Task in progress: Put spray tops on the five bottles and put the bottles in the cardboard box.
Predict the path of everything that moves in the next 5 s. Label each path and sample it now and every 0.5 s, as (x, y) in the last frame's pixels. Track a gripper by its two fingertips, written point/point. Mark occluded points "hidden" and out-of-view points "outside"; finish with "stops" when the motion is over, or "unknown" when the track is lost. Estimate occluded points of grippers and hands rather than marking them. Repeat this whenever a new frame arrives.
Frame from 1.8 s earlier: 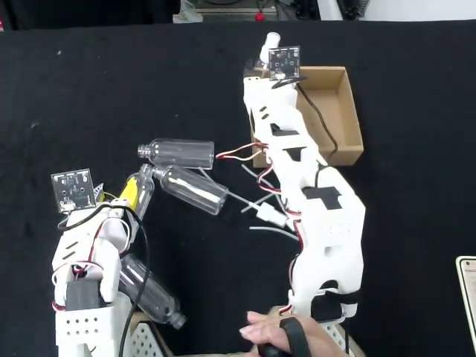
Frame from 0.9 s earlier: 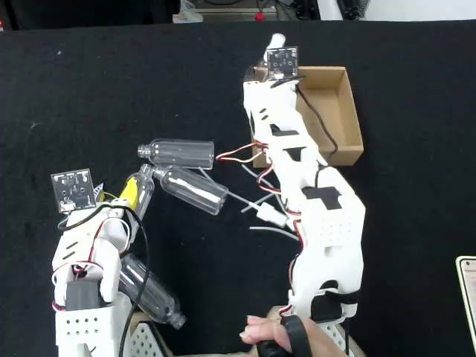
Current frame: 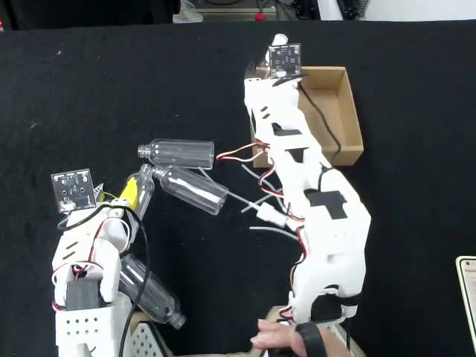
left gripper: (103, 183)/(134, 177) (103, 183)/(134, 177) (103, 183)/(134, 177) (103, 183)/(134, 177) (103, 183)/(134, 177) (103, 183)/(134, 177) (39, 200)/(64, 181) (1, 216)/(19, 190) (0, 216)/(14, 189) stops
right gripper: (251, 63)/(288, 65) (252, 66)/(290, 67) (253, 70)/(292, 71) (256, 75)/(294, 76) (261, 85)/(301, 88) (280, 104)/(323, 106) (193, 161)/(225, 141) (144, 248)/(164, 218) (132, 285)/(149, 252) (133, 292)/(151, 261) (134, 298)/(154, 269)

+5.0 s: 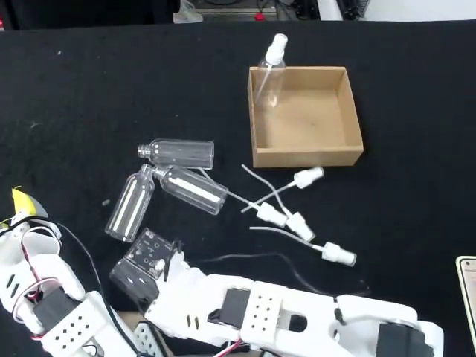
clear plastic bottle: (147, 292) (151, 287) (178, 262) (205, 239) (205, 244) (207, 244) (207, 240) (206, 229) (207, 231) (211, 234) (213, 236)
left gripper: (0, 216)/(14, 189) (0, 216)/(14, 189) (2, 215)/(18, 188) (14, 210)/(33, 185) (54, 192)/(80, 175) stops
right gripper: (134, 298)/(154, 269) (137, 294)/(156, 270) (167, 271)/(181, 245) (197, 250)/(206, 223) (199, 257)/(207, 227) (205, 254)/(216, 221) (209, 261)/(215, 222) (216, 243)/(231, 209) (203, 242)/(227, 209) (204, 246)/(224, 214) (207, 251)/(218, 218)

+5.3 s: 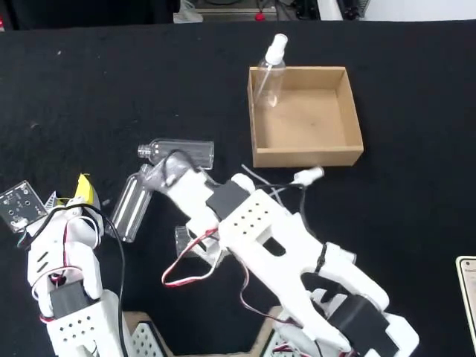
clear plastic bottle: (213, 238) (214, 240) (219, 246) (316, 220) (365, 226) (388, 233) (392, 236) (385, 237) (376, 237) (371, 227) (381, 231)
white spray top with tube: (311, 245) (311, 245) (311, 245) (311, 245) (311, 245) (311, 245) (311, 245) (311, 245) (311, 245) (301, 253) (299, 255)
right gripper: (210, 254)/(212, 220) (214, 255)/(210, 226) (213, 258)/(222, 231) (305, 230)/(326, 209) (353, 233)/(378, 217) (375, 238)/(402, 224) (395, 239)/(427, 228) (396, 245)/(428, 232) (381, 254)/(408, 235) (372, 230)/(403, 213) (387, 242)/(393, 210)

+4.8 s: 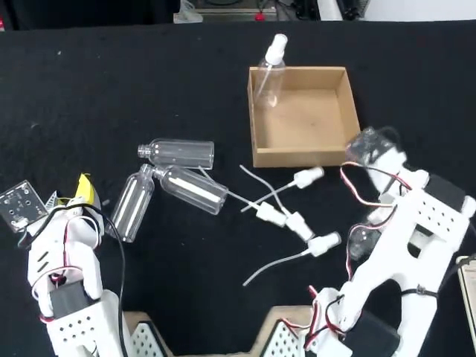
clear plastic bottle: (376, 228) (384, 232) (391, 238) (403, 249) (404, 253) (394, 245) (384, 233) hidden hidden hidden hidden
right gripper: (379, 231)/(401, 204) (395, 252)/(393, 218) (397, 264)/(394, 230) (390, 273)/(391, 238) (388, 266)/(403, 239) (379, 251)/(407, 239) (368, 238)/(405, 234) (360, 227)/(397, 226) (362, 222)/(394, 221) (367, 206)/(398, 207) (390, 203)/(420, 208)

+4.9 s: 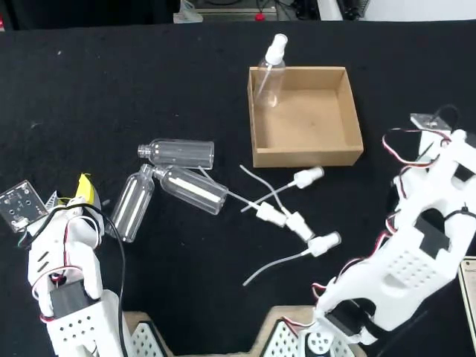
clear plastic bottle: (190, 188) (190, 188) (190, 188) (190, 188) (190, 188) (190, 188) (190, 188) (187, 197) stops
left gripper: (56, 191)/(83, 174) (56, 191)/(83, 174) (56, 191)/(83, 174) (56, 191)/(83, 174) (73, 187)/(102, 175) (135, 186)/(163, 190) (209, 192)/(228, 214) (254, 204)/(259, 234) (271, 210)/(270, 242) (274, 208)/(271, 239) (276, 206)/(274, 235)
right gripper: (390, 202)/(420, 207) (390, 205)/(419, 210) (397, 194)/(426, 200) (405, 176)/(436, 181) (412, 157)/(445, 163) (414, 150)/(448, 157) outside outside outside outside outside

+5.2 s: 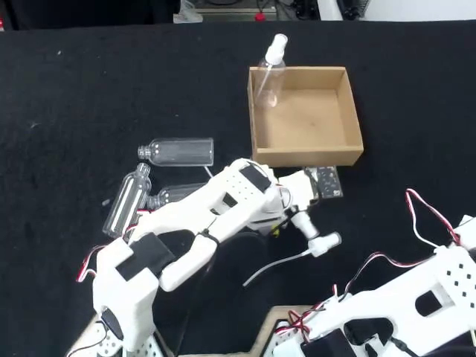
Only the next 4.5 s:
clear plastic bottle: hidden hidden hidden hidden (338, 154) (258, 144) (227, 159) (211, 170) (216, 174) (218, 175)
white spray top with tube: (253, 203) (253, 208) (252, 174) (251, 138) (164, 92) (109, 75) (119, 72) (150, 65) (194, 65) (209, 65)
left gripper: (277, 206)/(275, 234) (276, 214)/(275, 231) (268, 171)/(272, 187) (260, 125)/(269, 139) (172, 74)/(193, 82) (102, 59)/(129, 55) (109, 58)/(139, 50) (142, 50)/(175, 46) (185, 45)/(218, 42) (198, 48)/(228, 39)
right gripper: outside outside outside (440, 177)/(470, 190) (323, 143)/(356, 143) (241, 139)/(273, 130) (208, 160)/(240, 143) (188, 173)/(222, 150) (193, 175)/(229, 152) (194, 176)/(230, 152)

